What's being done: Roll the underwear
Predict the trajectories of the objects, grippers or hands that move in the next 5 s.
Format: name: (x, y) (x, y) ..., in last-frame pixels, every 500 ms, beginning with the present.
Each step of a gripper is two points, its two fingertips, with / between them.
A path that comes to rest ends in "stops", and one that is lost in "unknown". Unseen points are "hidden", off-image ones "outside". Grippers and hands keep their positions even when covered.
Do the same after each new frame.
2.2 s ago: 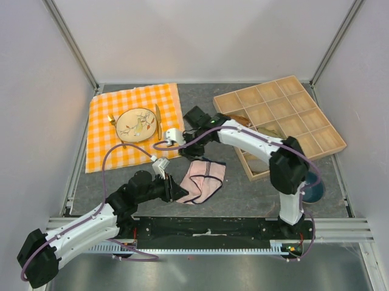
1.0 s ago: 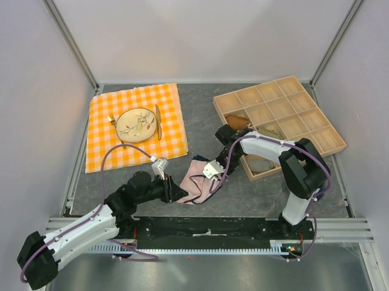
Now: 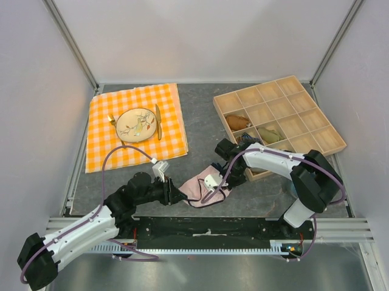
pink underwear with navy trim: (207, 187) (201, 185) (196, 183) (192, 183) (191, 183) (191, 183) (191, 183) (190, 183) (187, 184) stops
robot's left gripper: (184, 195)/(187, 196) (184, 194)/(187, 196) (186, 195)/(189, 197) (182, 190)/(185, 192) (182, 190)/(185, 191) (191, 186)/(194, 187) (197, 180)/(199, 181) (189, 181)/(191, 181) (186, 181)/(188, 181) (183, 182)/(185, 182) (181, 182)/(184, 182)
robot's right gripper: (232, 187)/(232, 187) (220, 176)/(220, 176) (209, 170)/(209, 170) (201, 168)/(200, 168) (195, 170)/(195, 169) (191, 168)/(191, 167) (191, 168)/(191, 167) (188, 166)/(188, 164) (201, 171)/(200, 170) (201, 175)/(201, 174) (193, 172)/(192, 170)

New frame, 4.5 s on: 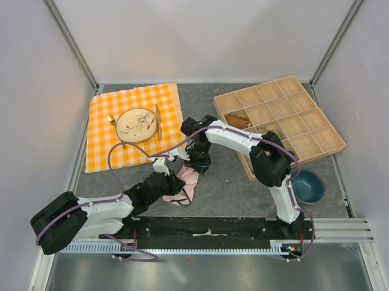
pink underwear with navy trim: (185, 184) (184, 183) (183, 182) (183, 181) (182, 180) (181, 179) (187, 178) (198, 176) (203, 175) stops
robot's left gripper: (183, 182)/(185, 182) (181, 182)/(184, 182) (182, 182)/(184, 182) (181, 182)/(183, 182) (176, 180)/(179, 180) (176, 180)/(179, 179) (178, 179)/(181, 178) (195, 172)/(197, 172) stops
robot's right gripper: (201, 175)/(200, 174) (192, 171)/(192, 170) (187, 167)/(187, 165) (186, 163)/(186, 159) (186, 160)/(187, 154) (188, 160)/(189, 154) (197, 163)/(197, 163) (216, 179)/(219, 174) (214, 159)/(215, 155) (211, 172)/(211, 171) (218, 169)/(218, 168)

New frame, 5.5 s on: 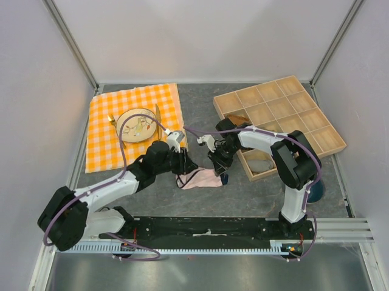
robot's left gripper: (194, 165)/(197, 166) (186, 187)/(189, 187) (186, 174)/(189, 174) (183, 169)/(188, 170) (177, 172)/(183, 174) (182, 179)/(188, 182) (191, 198)/(195, 207) (198, 200)/(203, 213) (210, 191)/(215, 204) (212, 197)/(212, 197) (207, 197)/(207, 197)
robot's right gripper: (216, 175)/(217, 173) (217, 180)/(217, 179) (216, 188)/(217, 185) (218, 189)/(213, 177) (222, 196)/(213, 186) (217, 192)/(217, 192) (219, 194)/(219, 194) (216, 195)/(216, 195) (216, 195)/(216, 195) (216, 195)/(215, 194) (222, 173)/(220, 166)

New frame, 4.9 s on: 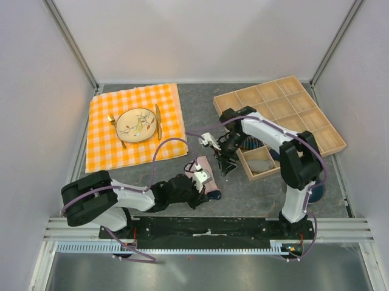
pink underwear with navy trim: (204, 177) (201, 174) (200, 173) (200, 173) (206, 177) (212, 184) (213, 185) (213, 186) (213, 186) (210, 185) (208, 185)
robot's left gripper: (209, 198)/(209, 198) (205, 194)/(205, 194) (206, 193)/(206, 193) (201, 192)/(204, 191) (198, 195)/(202, 200) (208, 205)/(212, 216) (217, 196)/(220, 207) (215, 197)/(219, 208) (219, 198)/(221, 208) (218, 204)/(218, 204) (212, 203)/(212, 203)
robot's right gripper: (222, 176)/(219, 169) (222, 201)/(215, 191) (216, 199)/(210, 190) (207, 189)/(206, 188) (217, 193)/(217, 193) (221, 202)/(221, 201) (222, 202)/(222, 202) (222, 202)/(222, 202) (222, 202)/(222, 202) (222, 202)/(222, 201) (222, 181)/(220, 177)

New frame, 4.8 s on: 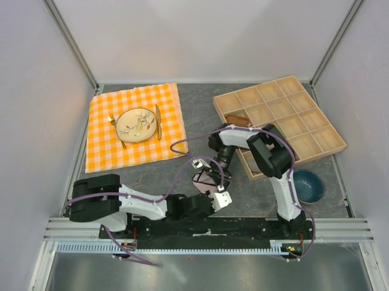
pink underwear with navy trim: (208, 185) (209, 185) (211, 179) (213, 179) (219, 184) (224, 186) (224, 185) (225, 186) (225, 183) stops
robot's left gripper: (216, 205)/(216, 205) (209, 200)/(209, 200) (212, 195)/(212, 195) (201, 187)/(205, 190) (202, 198)/(205, 208) (219, 193)/(220, 204) (224, 197)/(224, 197) (220, 199)/(220, 199) (222, 196)/(222, 196) (220, 195)/(221, 195) (201, 182)/(207, 185)
robot's right gripper: (221, 196)/(219, 193) (226, 186)/(223, 179) (221, 202)/(214, 192) (215, 193)/(215, 192) (220, 194)/(220, 194) (225, 197)/(225, 197) (228, 193)/(227, 191) (242, 157)/(242, 147) (239, 200)/(230, 182) (229, 196)/(225, 190) (231, 188)/(231, 188)

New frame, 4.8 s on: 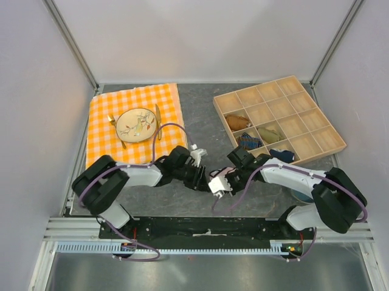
pink underwear with navy trim: (223, 180) (229, 185) (231, 190) (229, 189) (227, 188) (227, 186) (225, 184) (222, 182) (225, 188) (227, 188) (230, 187)
robot's left gripper: (206, 188)/(210, 190) (205, 190)/(209, 201) (221, 189)/(222, 201) (225, 197)/(225, 197) (215, 196)/(215, 196) (219, 192)/(219, 192) (214, 190)/(216, 190) (202, 196)/(208, 204) (208, 188)/(214, 201) (221, 190)/(222, 194) (225, 190)/(226, 191)
robot's right gripper: (227, 189)/(227, 189) (231, 190)/(231, 190) (233, 195)/(233, 195) (235, 196)/(234, 194) (236, 167)/(235, 159) (238, 200)/(230, 187) (227, 192)/(222, 185) (221, 186)/(220, 184) (222, 193)/(222, 192) (224, 194)/(222, 191) (229, 189)/(227, 181)

